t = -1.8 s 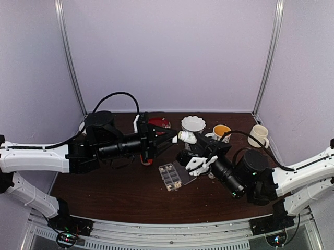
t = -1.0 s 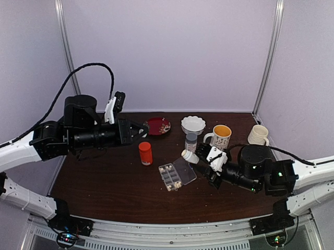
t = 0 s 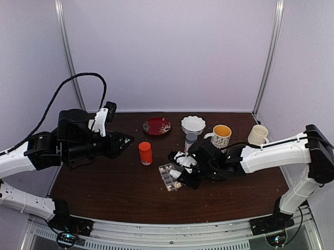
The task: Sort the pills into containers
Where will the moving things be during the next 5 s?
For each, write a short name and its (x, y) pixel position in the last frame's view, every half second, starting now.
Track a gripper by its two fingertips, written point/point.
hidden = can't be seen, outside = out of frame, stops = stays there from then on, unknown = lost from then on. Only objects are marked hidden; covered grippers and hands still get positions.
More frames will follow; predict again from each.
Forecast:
small white pill bottle: (176, 174) (176, 173) (177, 174) (175, 172) (174, 171) (174, 171) (173, 170) stops
white bottle cap: (128, 140) (125, 143) (124, 144) (124, 144) (124, 145) (124, 145) stops
robot's left gripper: (128, 137)/(132, 138) (124, 140)/(128, 141) (124, 141)/(128, 142) (124, 141)/(128, 142) (124, 141)/(128, 142) (124, 143)/(129, 144) stops

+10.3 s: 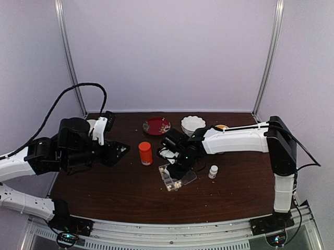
small white pill bottle: (168, 170) (168, 170) (168, 170) (168, 171) (168, 172) (172, 163) (188, 138) (198, 126) (190, 136) (183, 145) (181, 146)
white bottle cap: (124, 149) (125, 149) (125, 149) (125, 150) (125, 150) (127, 151) (134, 149) (152, 146) (167, 140) (170, 138) (171, 142)
robot's left gripper: (124, 145)/(128, 147) (124, 146)/(129, 147) (124, 146)/(129, 147) (124, 146)/(129, 147) (124, 146)/(129, 148) (125, 147)/(130, 149) (130, 148)/(135, 149) (151, 140)/(155, 141) (170, 138)/(172, 138) (172, 133)/(174, 133) (171, 137)/(173, 136)
robot's right gripper: (173, 176)/(176, 173) (173, 176)/(177, 172) (173, 176)/(176, 173) (172, 176)/(176, 172) (172, 177)/(176, 173) (174, 174)/(177, 170) (183, 147)/(187, 143) (201, 130)/(204, 125) (190, 143)/(193, 136) (181, 154)/(184, 147) (180, 154)/(183, 146)

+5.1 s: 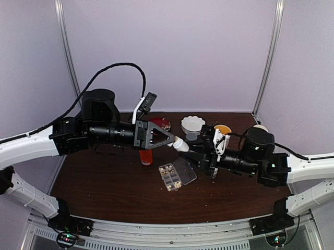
small white pill bottle: (181, 145) (177, 148) (179, 149) (180, 150) (184, 157) (188, 163) (191, 162) (188, 154) (184, 146) (181, 146) (183, 151)
white bottle cap: (171, 142) (170, 145) (172, 146) (174, 147) (179, 152) (184, 158) (186, 158) hidden hidden (171, 159) (145, 198)
robot's left gripper: (171, 139)/(174, 139) (170, 142)/(173, 142) (172, 147)/(176, 146) (174, 147)/(178, 145) (181, 148)/(184, 147) (187, 157)/(189, 159) (186, 157)/(190, 158) (184, 154)/(188, 153) (181, 144)/(185, 142) (181, 148)/(188, 145) (178, 148)/(186, 145)
robot's right gripper: (179, 153)/(182, 146) (176, 156)/(179, 148) (178, 159)/(181, 152) (180, 157)/(184, 150) (184, 160)/(186, 153) (187, 171)/(188, 165) (189, 169)/(191, 162) (190, 162)/(192, 154) (187, 153)/(191, 147) (182, 153)/(186, 146) (181, 155)/(185, 148)

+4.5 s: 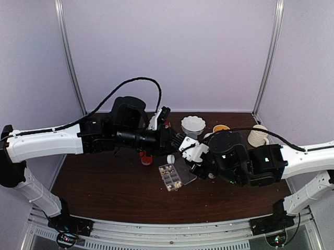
small white pill bottle: (181, 146) (184, 151) (191, 161) (179, 160) (172, 157) (165, 158) (156, 173) hidden hidden (151, 191) (151, 191)
white bottle cap: (171, 159) (144, 200) (120, 209) (117, 201) (117, 199) (117, 199) (117, 199) (117, 199) hidden (117, 199) hidden
robot's left gripper: (181, 148)/(188, 145) (177, 148)/(185, 145) (124, 130)/(142, 128) (146, 144)/(164, 148) (160, 150)/(174, 157) (168, 154)/(173, 156) (153, 170)/(158, 172) (151, 183)/(156, 185) (144, 185)/(159, 190) (124, 184)/(141, 187) (108, 195)/(124, 197)
robot's right gripper: (182, 153)/(186, 146) (181, 155)/(185, 149) (193, 167)/(197, 161) (175, 168)/(179, 162) (170, 165)/(174, 160) (167, 168)/(173, 159) (178, 177)/(193, 155) (187, 164)/(206, 149) (191, 164)/(211, 150) (192, 166)/(212, 152) (190, 169)/(209, 155)

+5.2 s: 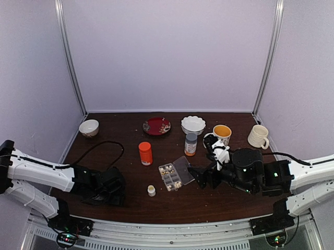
white bottle cap: hidden hidden hidden (134, 178) (151, 164) (155, 159) (155, 158) (154, 158) (162, 165) (175, 182) (180, 185)
robot's left gripper: (111, 196)/(124, 198) (113, 198)/(123, 200) (116, 198)/(121, 200) (134, 177)/(139, 176) (155, 164)/(155, 161) (156, 158)/(155, 155) (156, 159)/(155, 156) (156, 160)/(154, 156) (150, 162)/(148, 155) (131, 166)/(142, 172) (138, 185)/(146, 202)
robot's right gripper: (189, 168)/(206, 155) (188, 169)/(206, 155) (188, 170)/(205, 156) (181, 177)/(191, 155) (162, 175)/(168, 152) (157, 165)/(163, 149) (155, 166)/(160, 151) (153, 163)/(157, 154) (158, 165)/(161, 157) (174, 188)/(175, 181) (180, 187)/(182, 180)

